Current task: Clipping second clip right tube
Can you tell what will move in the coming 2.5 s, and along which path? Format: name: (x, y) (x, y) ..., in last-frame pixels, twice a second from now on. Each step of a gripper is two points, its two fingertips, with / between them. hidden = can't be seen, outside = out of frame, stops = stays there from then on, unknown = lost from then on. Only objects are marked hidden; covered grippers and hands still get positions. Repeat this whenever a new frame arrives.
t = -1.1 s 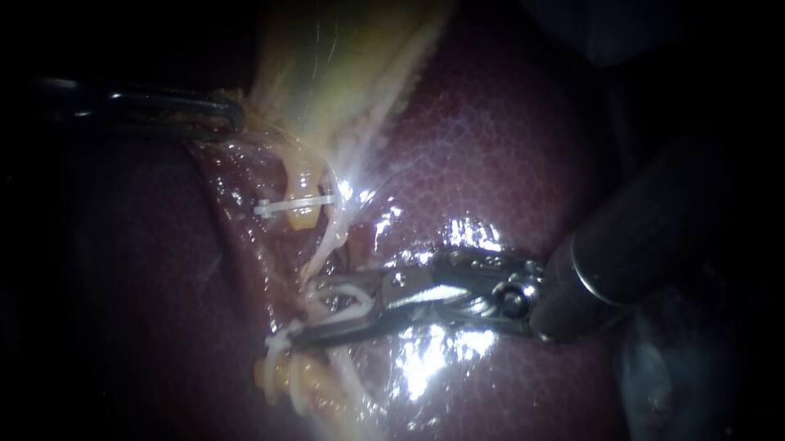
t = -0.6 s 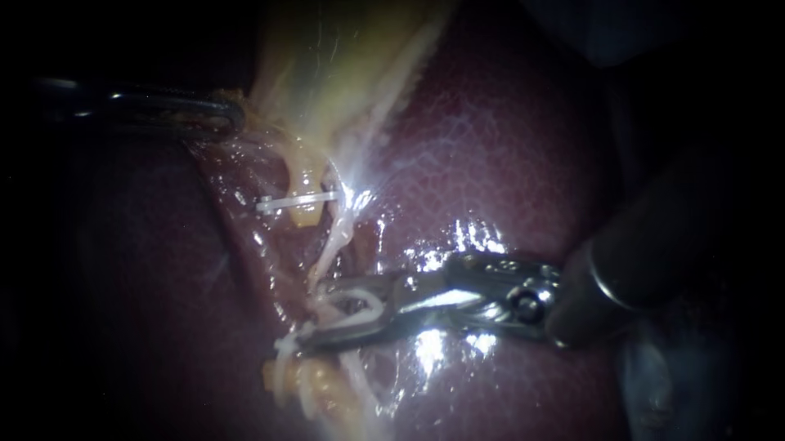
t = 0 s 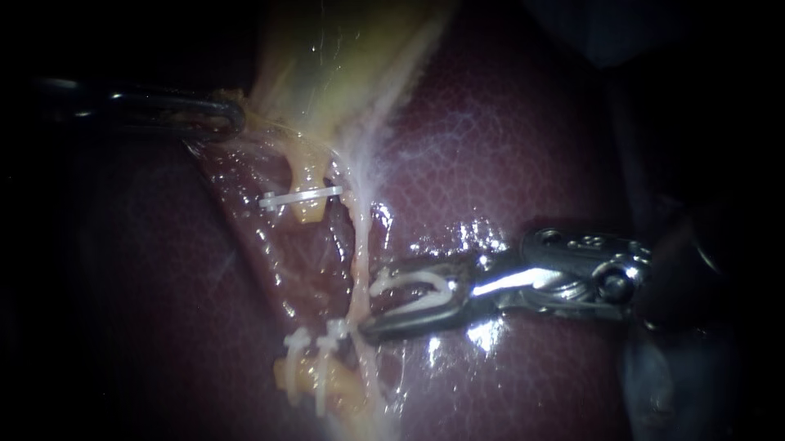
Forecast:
white surgical clip: (408, 298) (377, 296) (352, 295) stops
right gripper: (363, 331)/(378, 277) (334, 326)/(346, 279) (310, 322)/(320, 282) (309, 320)/(316, 288) (307, 317)/(313, 294) (307, 316)/(312, 298)

